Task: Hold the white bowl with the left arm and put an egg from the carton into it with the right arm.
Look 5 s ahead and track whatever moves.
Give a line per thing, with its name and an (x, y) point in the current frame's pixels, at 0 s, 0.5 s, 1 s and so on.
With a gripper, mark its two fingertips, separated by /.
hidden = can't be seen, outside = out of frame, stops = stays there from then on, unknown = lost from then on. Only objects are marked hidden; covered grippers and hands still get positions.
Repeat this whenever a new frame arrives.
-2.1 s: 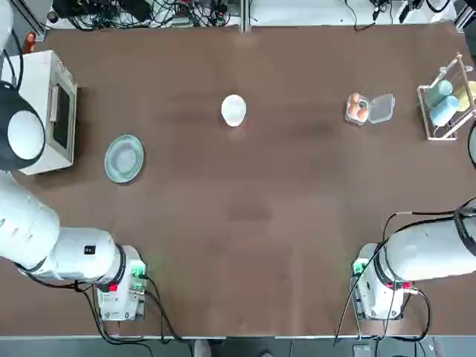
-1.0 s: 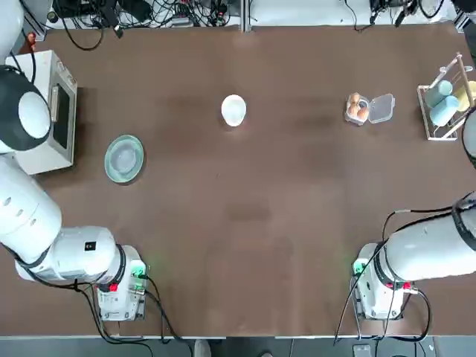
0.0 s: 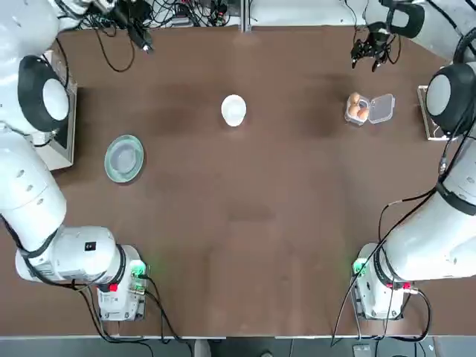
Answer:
left gripper: (151, 39)/(148, 51) (176, 65)/(173, 80) (194, 86)/(190, 103) (205, 98)/(200, 116) (213, 100)/(209, 118) (220, 100)/(215, 118) (226, 100)/(221, 119) (228, 100)/(222, 120) (229, 102)/(224, 120) (229, 105)/(226, 119) (229, 108)/(227, 116)
right gripper: (353, 68)/(373, 71) (353, 81)/(372, 84) (351, 89)/(369, 91) (348, 93)/(367, 95) (347, 96)/(365, 97) (347, 97)/(365, 99) (347, 99)/(365, 101) stops

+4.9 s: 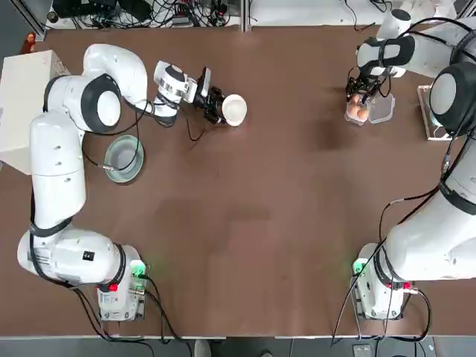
brown egg: (355, 99) (356, 100) (356, 99) (356, 99) (356, 98) (355, 96) (348, 90) (340, 84) (309, 83) (284, 83) (261, 89)
right gripper: (347, 101)/(363, 103) (349, 103)/(362, 104) (350, 102)/(361, 103) (350, 101)/(361, 102) (350, 100)/(362, 102) (349, 98)/(361, 99) (342, 90)/(353, 92) (334, 83)/(345, 86) (304, 82)/(314, 85) (279, 81)/(288, 86) (256, 85)/(266, 92)

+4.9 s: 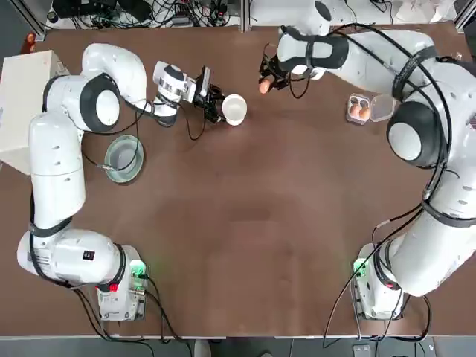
brown egg: (265, 86) (246, 98) (239, 102) (237, 109) stops
left gripper: (229, 109)/(228, 113) (229, 109)/(228, 113) (229, 109)/(228, 113) (229, 109)/(228, 114) (225, 100)/(223, 113) (221, 91)/(218, 112) (203, 77)/(200, 95) (185, 61)/(182, 78) (164, 38)/(161, 53) (147, 23)/(143, 37) (140, 21)/(136, 34)
right gripper: (260, 83)/(269, 89) (242, 94)/(251, 102) (234, 97)/(243, 106) (230, 96)/(244, 109) (250, 87)/(265, 98) (269, 77)/(286, 87) (313, 68)/(332, 73) (352, 58)/(374, 58) (374, 41)/(400, 41) (388, 29)/(415, 30) (388, 27)/(415, 28)

